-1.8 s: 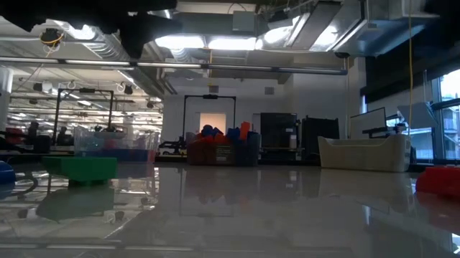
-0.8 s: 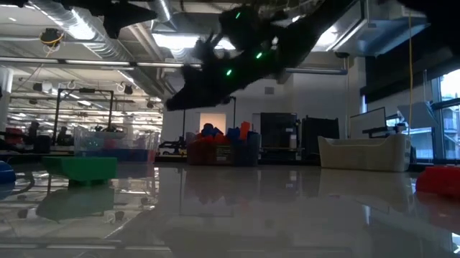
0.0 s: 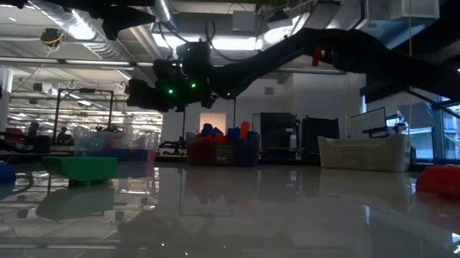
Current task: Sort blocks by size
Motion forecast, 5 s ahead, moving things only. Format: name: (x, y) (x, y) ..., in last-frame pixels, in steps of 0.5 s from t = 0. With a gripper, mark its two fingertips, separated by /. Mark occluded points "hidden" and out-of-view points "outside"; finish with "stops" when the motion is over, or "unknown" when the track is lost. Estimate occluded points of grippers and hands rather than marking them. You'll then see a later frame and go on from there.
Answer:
robot's left gripper: (155, 19)/(154, 5) (155, 20)/(154, 6) (155, 19)/(154, 5) (159, 38)/(158, 25) (174, 57)/(176, 45) (180, 53)/(180, 39) (197, 59)/(198, 46) (199, 61)/(199, 48) (199, 59)/(199, 47) (199, 59)/(199, 46) (191, 22)/(189, 5)
robot's right gripper: (134, 98)/(142, 100) (132, 104)/(148, 107) (162, 79)/(176, 80) (227, 12)/(236, 22) outside/(304, 11) (448, 51)/(440, 55) outside outside outside outside (355, 102)/(352, 105)

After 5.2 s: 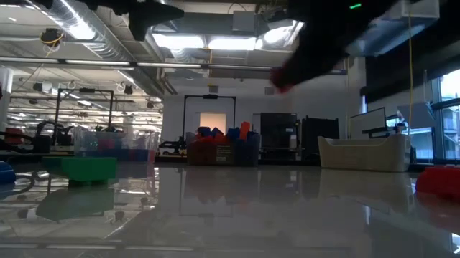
small red block: (281, 80) hidden hidden hidden (132, 138) (123, 145) stops
robot's left gripper: (184, 14)/outside (172, 2)/outside outside outside outside outside outside outside (184, 39)/(185, 27) (209, 65)/(211, 54) (213, 57)/(215, 44)
robot's right gripper: (285, 88)/(288, 91) (198, 91)/(204, 96) (152, 98)/(160, 102) (129, 94)/(138, 98) (136, 103)/(148, 107) (137, 94)/(152, 99) (168, 66)/(180, 68) (211, 15)/(221, 19) outside outside/(352, 7) outside

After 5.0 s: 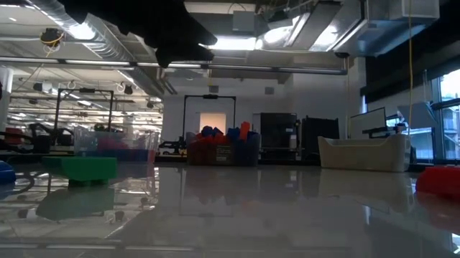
small red block: hidden hidden hidden hidden hidden hidden hidden (153, 100) (140, 98) hidden (145, 140)
robot's left gripper: (213, 57)/(215, 44) (213, 54)/(214, 42) (213, 54)/(214, 41) (213, 53)/(215, 40) (213, 53)/(215, 40) (204, 14)/outside outside outside stops
robot's right gripper: outside outside outside outside outside outside (219, 70)/(227, 71) (154, 92)/(163, 95) (137, 94)/(145, 98) (134, 99)/(143, 102) (136, 101)/(149, 106)

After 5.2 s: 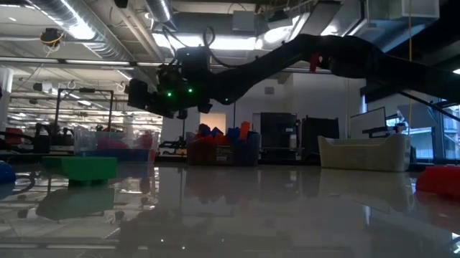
robot's right gripper: (133, 99)/(149, 106) (144, 74)/(161, 81) (170, 37)/(185, 44) outside/(209, 4) outside outside outside outside outside outside outside

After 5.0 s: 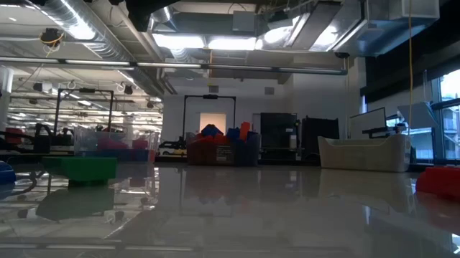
red block: hidden (383, 76) (301, 82) (219, 87) (137, 93) (127, 112) (117, 130) (109, 145) stops
robot's left gripper: outside outside outside outside outside outside outside outside outside outside (215, 16)/outside
robot's right gripper: outside (402, 89)/(394, 90) (246, 82)/(249, 83) (179, 100)/(184, 102) (138, 94)/(144, 96) (125, 92)/(132, 95) (133, 97)/(144, 102) (134, 81)/(149, 87) (157, 65)/(171, 68) (212, 17)/(219, 24) outside

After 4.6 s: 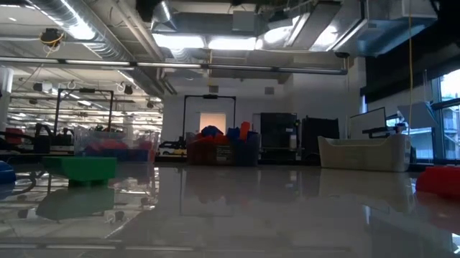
robot's left gripper: outside (215, 21)/(213, 3) (200, 10)/outside (200, 6)/outside (199, 9)/outside (200, 8)/outside outside outside outside outside outside
robot's right gripper: (225, 0)/(230, 10) outside outside outside outside outside outside (295, 49)/(292, 53) (195, 72)/(201, 75) (146, 94)/(154, 96) (133, 102)/(142, 104)

